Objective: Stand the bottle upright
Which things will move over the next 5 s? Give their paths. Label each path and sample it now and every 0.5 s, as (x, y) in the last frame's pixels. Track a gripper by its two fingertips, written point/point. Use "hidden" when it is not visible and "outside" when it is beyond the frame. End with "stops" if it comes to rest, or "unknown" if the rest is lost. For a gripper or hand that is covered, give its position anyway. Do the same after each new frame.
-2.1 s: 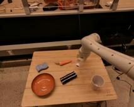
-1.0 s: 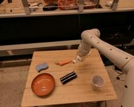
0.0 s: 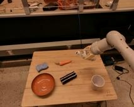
clear plastic bottle with white cap: (87, 56) (87, 59) (88, 61) (90, 62) (91, 62) (91, 63) (92, 64) stops
robot's right gripper: (83, 55)/(83, 55) (85, 58)/(85, 57) (87, 61)/(87, 60) (89, 60)/(89, 60) (90, 60)/(91, 60) (91, 61)/(91, 61) (93, 63)/(93, 62) (93, 63)/(94, 62) (92, 63)/(94, 61) (91, 64)/(95, 60) (91, 65)/(95, 60)

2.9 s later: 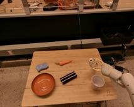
robot's right gripper: (92, 63)/(93, 62) (93, 63)/(93, 62) (93, 63)/(94, 62) (91, 65)/(95, 60) (91, 65)/(95, 60) (91, 64)/(94, 61) (91, 65)/(94, 61) (91, 65)/(94, 62) (90, 65)/(94, 61) (89, 66)/(94, 61) (88, 66)/(93, 61)

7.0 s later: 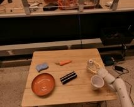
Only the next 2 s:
clear plastic bottle with white cap: (90, 66) (89, 65) (89, 65) (89, 65) (90, 63)
robot's right gripper: (90, 64)/(91, 63) (90, 64)/(90, 63) (87, 66)/(92, 61) (86, 69)/(94, 59) (85, 69)/(94, 59)

